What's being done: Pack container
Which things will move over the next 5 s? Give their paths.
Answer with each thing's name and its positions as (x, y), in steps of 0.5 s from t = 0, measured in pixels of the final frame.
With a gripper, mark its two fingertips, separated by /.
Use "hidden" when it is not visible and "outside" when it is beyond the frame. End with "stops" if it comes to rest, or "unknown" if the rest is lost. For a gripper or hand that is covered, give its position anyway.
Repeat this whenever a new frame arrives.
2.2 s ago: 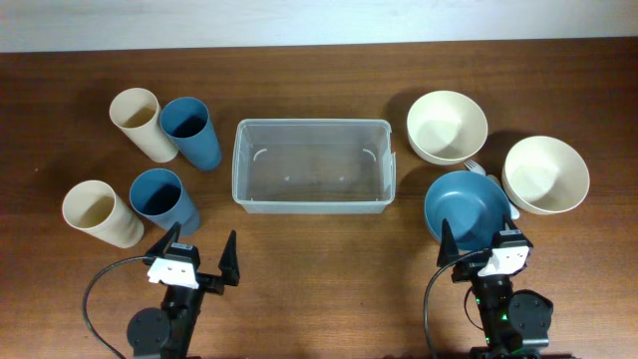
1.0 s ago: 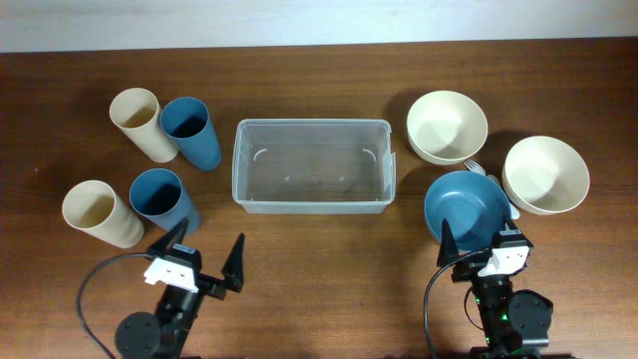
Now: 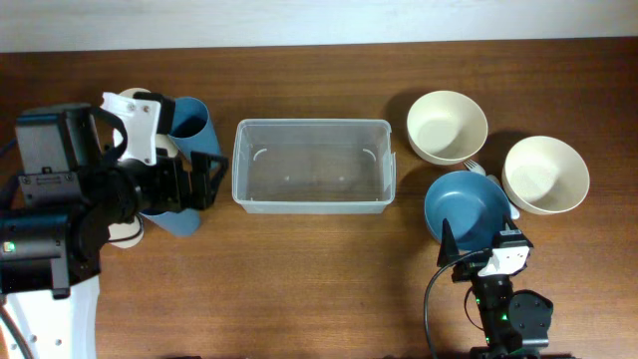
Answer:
robot's left gripper: (171, 156)/(226, 163) (155, 176)/(213, 174) (162, 184)/(205, 179) (165, 196)/(200, 191) (167, 198)/(198, 193) (185, 200)/(185, 200) (188, 206)/(188, 206) (196, 181)/(196, 181) (210, 155)/(210, 155) (261, 140)/(261, 140) (267, 138)/(267, 138)

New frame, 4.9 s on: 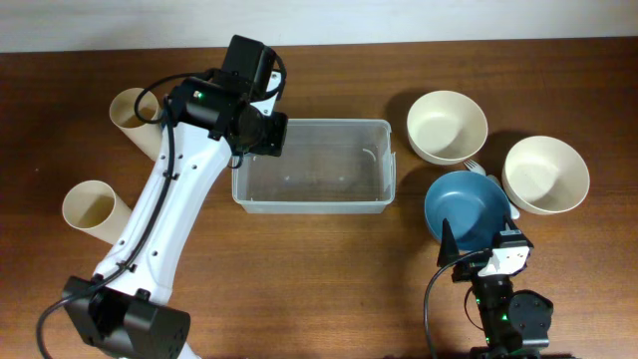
robot's left gripper: (265, 137)/(265, 137) (273, 139)/(273, 139) (278, 143)/(278, 143) (275, 129)/(275, 129) (271, 137)/(271, 137) (277, 147)/(277, 147) (262, 144)/(292, 150) (261, 134)/(293, 140) (236, 113)/(276, 122) (172, 111)/(213, 110) (179, 117)/(216, 116)

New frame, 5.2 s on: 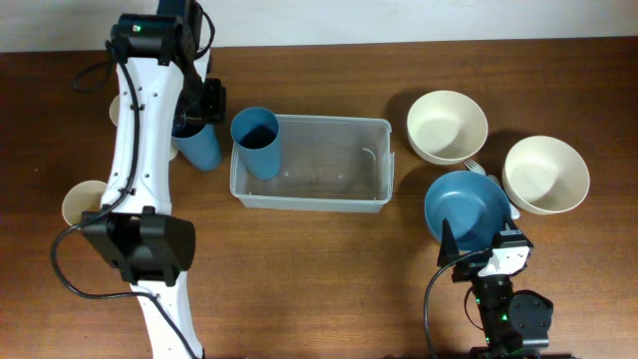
blue cup: (191, 133) (191, 133) (194, 134) (192, 138) (191, 137) hidden hidden hidden hidden (253, 119) (255, 122)
robot's left gripper: (183, 121)/(218, 121) (190, 125)/(221, 125) (197, 133)/(224, 133) (210, 134)/(210, 134) (211, 135)/(211, 135) (202, 108)/(203, 108) (202, 88)/(202, 88) (243, 88)/(243, 88) (263, 106)/(263, 106) (264, 119)/(264, 119) (269, 123)/(270, 123)

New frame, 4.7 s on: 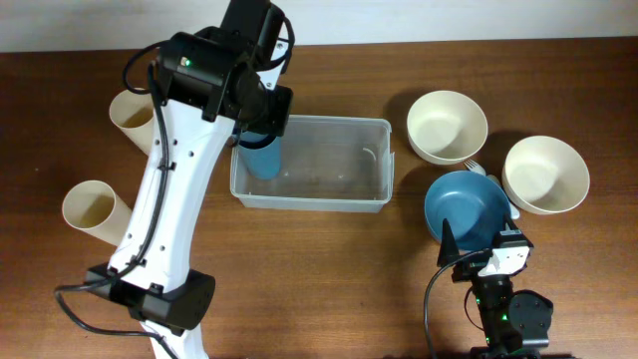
blue cup: (253, 119) (255, 124) (255, 125) (256, 135) stops
cream cup: (144, 125) (144, 125) (144, 125) (144, 125) (144, 125) (144, 125) (146, 125) (148, 130) (152, 132) (156, 109) (159, 87)
robot's left gripper: (268, 116)/(268, 116) (271, 122)/(271, 122) (266, 120)/(277, 122) (263, 118)/(277, 122) (164, 96)/(225, 98) (115, 90)/(171, 80) (150, 112)/(194, 105) (173, 117)/(173, 117) (173, 130)/(173, 130) (173, 102)/(173, 102) (182, 77)/(182, 77)

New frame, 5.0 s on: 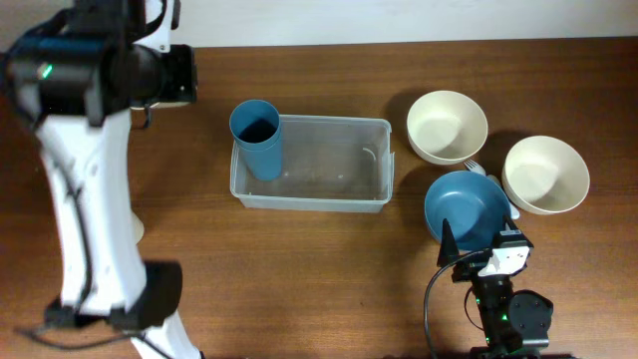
cream cup: (159, 87) hidden hidden (249, 161) (254, 164) (258, 163) (260, 163) (263, 164) stops
robot's left gripper: (182, 77)/(182, 77) (227, 150)/(227, 150) (255, 163)/(255, 163) (269, 160)/(269, 160) (273, 158)/(273, 158) (279, 159)/(279, 159) (279, 162)/(279, 162) (286, 162)/(286, 162) (287, 167)/(287, 167) (275, 164)/(298, 172) (272, 164)/(297, 173)

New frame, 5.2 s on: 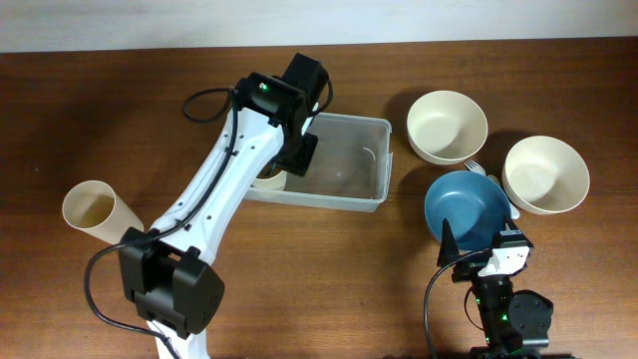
cream cup: (103, 213) (103, 213) (103, 213) (103, 213) (103, 213) (103, 213) (108, 213) (122, 201) (157, 164) (184, 134) hidden
robot's left gripper: (271, 155)/(297, 164) (242, 139)/(273, 147) (133, 172)/(171, 166) (129, 205)/(161, 194) (95, 205)/(128, 189) (104, 199)/(134, 183) (134, 212)/(143, 207) (149, 200)/(150, 200) (173, 142)/(175, 142) (248, 137)/(250, 137) (269, 136)/(271, 137)

